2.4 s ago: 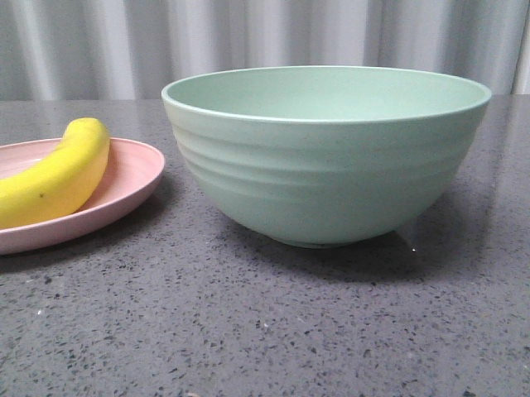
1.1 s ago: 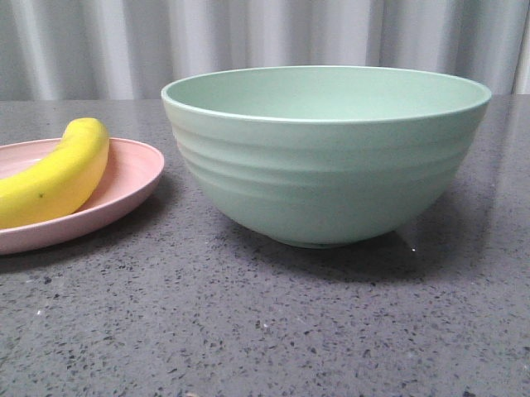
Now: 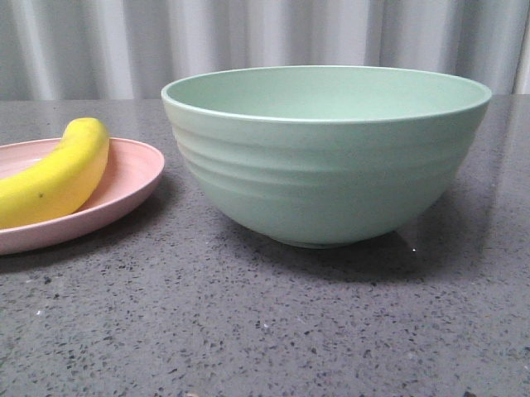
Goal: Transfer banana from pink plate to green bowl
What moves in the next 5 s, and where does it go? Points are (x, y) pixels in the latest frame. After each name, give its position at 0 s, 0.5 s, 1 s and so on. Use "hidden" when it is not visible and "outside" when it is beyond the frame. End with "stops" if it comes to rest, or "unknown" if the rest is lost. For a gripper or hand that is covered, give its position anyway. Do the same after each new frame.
yellow banana: (48, 180) (48, 180) (48, 180) (48, 180) (48, 180) (48, 180) (48, 180) (45, 180) (52, 163) (111, 87) (170, 12)

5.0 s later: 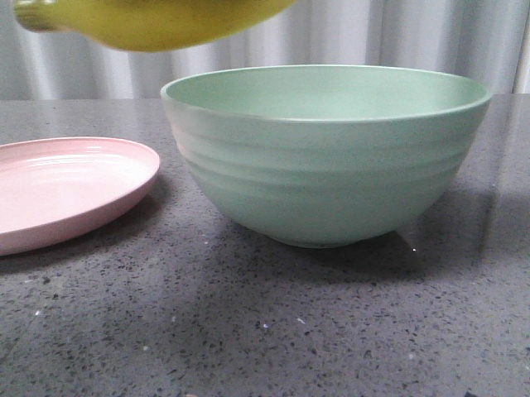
yellow banana: (170, 12) (204, 25) (239, 39) (313, 60) (342, 97) (312, 117) stops

